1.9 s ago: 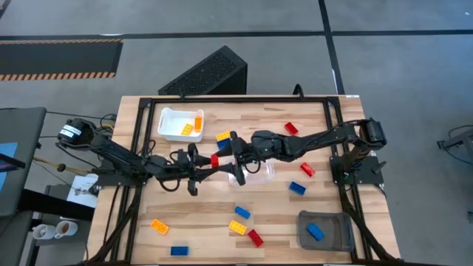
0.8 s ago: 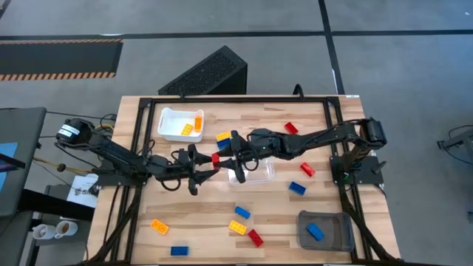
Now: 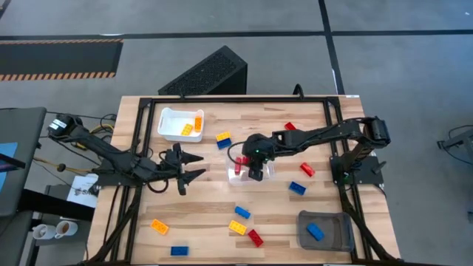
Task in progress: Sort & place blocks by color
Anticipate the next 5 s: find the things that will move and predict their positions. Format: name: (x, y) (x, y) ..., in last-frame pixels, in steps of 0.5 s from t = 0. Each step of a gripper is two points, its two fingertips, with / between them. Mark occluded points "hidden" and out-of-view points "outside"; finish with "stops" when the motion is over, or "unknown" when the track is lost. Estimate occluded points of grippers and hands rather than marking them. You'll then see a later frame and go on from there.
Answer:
red block: (248, 161) (249, 165) (250, 168) (251, 171) stops
robot's left gripper: (204, 159)/(206, 169) (199, 162)/(201, 171) (197, 162)/(199, 171) (198, 164)/(199, 173) (198, 164)/(199, 173) (200, 172)/(199, 182) (198, 188)/(198, 199) (191, 211)/(191, 222) (193, 235)/(191, 248) (186, 245)/(183, 259) (177, 239)/(176, 255)
robot's right gripper: (245, 165)/(247, 159) (248, 166)/(250, 160) (247, 170)/(249, 161) (247, 173)/(250, 164) (244, 181)/(245, 171) (248, 194)/(248, 193) (245, 204)/(244, 200) (242, 204)/(240, 191) (241, 202)/(240, 188) (242, 205)/(240, 191) (241, 205)/(239, 191)

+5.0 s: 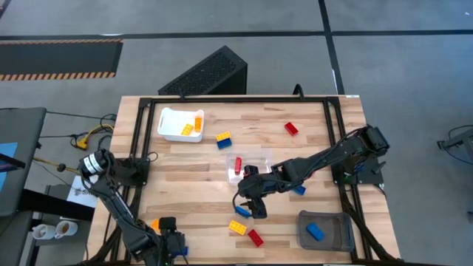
blue block: (180, 250) (181, 248) (182, 247) (184, 244) (186, 242) (188, 242) (190, 242) (194, 234) (198, 208) (201, 188) (203, 178)
robot's left gripper: (177, 239)/(176, 255) (176, 239)/(175, 255) (179, 237)/(178, 243) (179, 229)/(178, 240) (187, 228)/(183, 243) (194, 231)/(186, 244) (193, 235)/(184, 246) (194, 230)/(192, 235) (201, 214)/(200, 219) (204, 186)/(204, 191) (206, 177)/(206, 182)
robot's right gripper: (241, 205)/(239, 191) (240, 205)/(238, 191) (239, 201)/(237, 187) (238, 201)/(237, 187) (238, 201)/(237, 187) (240, 201)/(239, 188) (238, 202)/(237, 188) (238, 202)/(237, 188) (234, 201)/(233, 187) (213, 180)/(213, 166) (208, 175)/(207, 160)

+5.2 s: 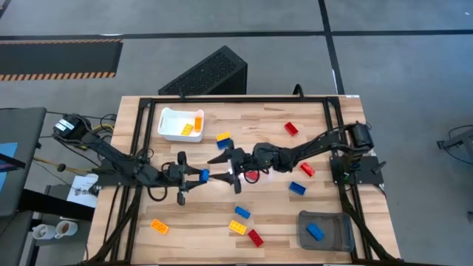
blue block: (204, 176) (206, 171) (206, 171) (208, 171) (240, 177) hidden hidden hidden (307, 237) stops
robot's left gripper: (207, 174)/(207, 179) (208, 170)/(209, 175) (208, 170)/(209, 175) (206, 166)/(206, 178) (193, 156)/(194, 170) (198, 161)/(199, 173) (201, 171)/(200, 184) (201, 173)/(199, 186) (201, 164)/(201, 177) (201, 161)/(201, 173) (199, 158)/(199, 171)
robot's right gripper: (209, 176)/(208, 163) (205, 179)/(204, 166) (203, 175)/(202, 167) (205, 172)/(205, 166) (230, 177)/(230, 170) (285, 207)/(286, 201) (305, 228)/(307, 220) (306, 231)/(310, 217) (294, 178)/(300, 165) (283, 167)/(287, 154) (291, 165)/(296, 154)

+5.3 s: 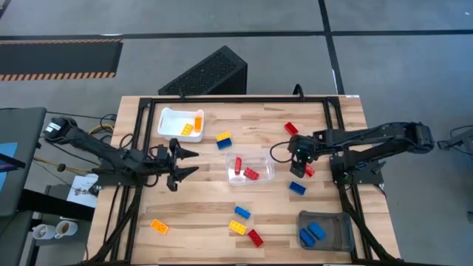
red block: (307, 169) (307, 169) (307, 169) (307, 169) (283, 155) (263, 153) (256, 161) stops
robot's left gripper: (199, 155)/(199, 167) (202, 149)/(202, 159) (202, 149)/(202, 159) (202, 151)/(202, 161) (202, 151)/(203, 161) (202, 150)/(203, 160) (203, 151)/(203, 161) (202, 165)/(200, 176) (184, 191)/(181, 202) (172, 214)/(168, 225) (156, 219)/(152, 231)
robot's right gripper: (292, 167)/(297, 157) (293, 164)/(300, 155) (296, 167)/(304, 159) (303, 174)/(310, 166) (292, 161)/(294, 159) (258, 156)/(259, 153) (249, 166)/(250, 161) (246, 162)/(248, 153) (240, 156)/(242, 146) (239, 163)/(239, 152) (239, 164)/(239, 153)

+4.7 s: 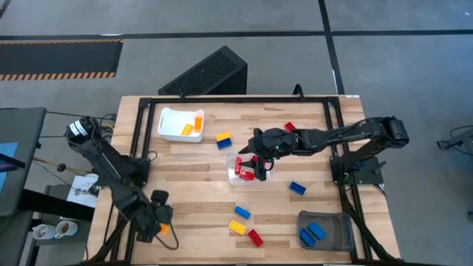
orange-yellow block: (160, 226) (161, 226) (169, 219) (177, 205) (181, 174) (185, 143) (189, 127) (192, 134) hidden (192, 134) (192, 134)
robot's left gripper: (165, 216)/(161, 228) (158, 216)/(154, 228) (161, 217)/(156, 226) (175, 201)/(174, 206) (178, 138)/(181, 142) (183, 130)/(187, 132) (182, 125)/(190, 131) (198, 112)/(203, 121) (205, 133)/(206, 142) (205, 147)/(205, 157) (197, 142)/(198, 153)
robot's right gripper: (239, 164)/(239, 153) (238, 164)/(239, 153) (238, 163)/(239, 152) (239, 163)/(240, 152) (238, 161)/(239, 149) (239, 161)/(239, 150) (239, 160)/(240, 149) (238, 160)/(239, 148) (237, 155)/(239, 144) (235, 143)/(238, 133) (240, 134)/(245, 125)

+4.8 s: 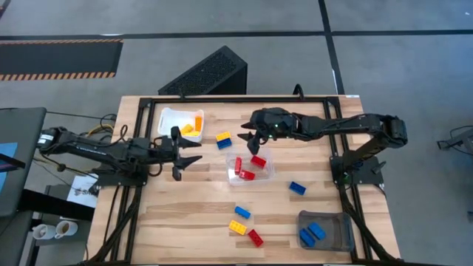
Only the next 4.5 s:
robot's left gripper: (201, 145)/(202, 155) (190, 139)/(192, 149) (191, 140)/(192, 150) (191, 140)/(192, 150) (191, 140)/(192, 150) (191, 140)/(192, 150) (192, 141)/(193, 151) (192, 142)/(193, 151) (192, 142)/(193, 151) (191, 150)/(189, 160)
robot's right gripper: (237, 136)/(242, 127) (250, 129)/(257, 122) (271, 119)/(279, 115) (259, 118)/(265, 113) (243, 134)/(247, 125) (230, 131)/(234, 123) (221, 130)/(224, 122) (224, 149)/(226, 141) (245, 164)/(247, 156) (247, 197)/(247, 188)

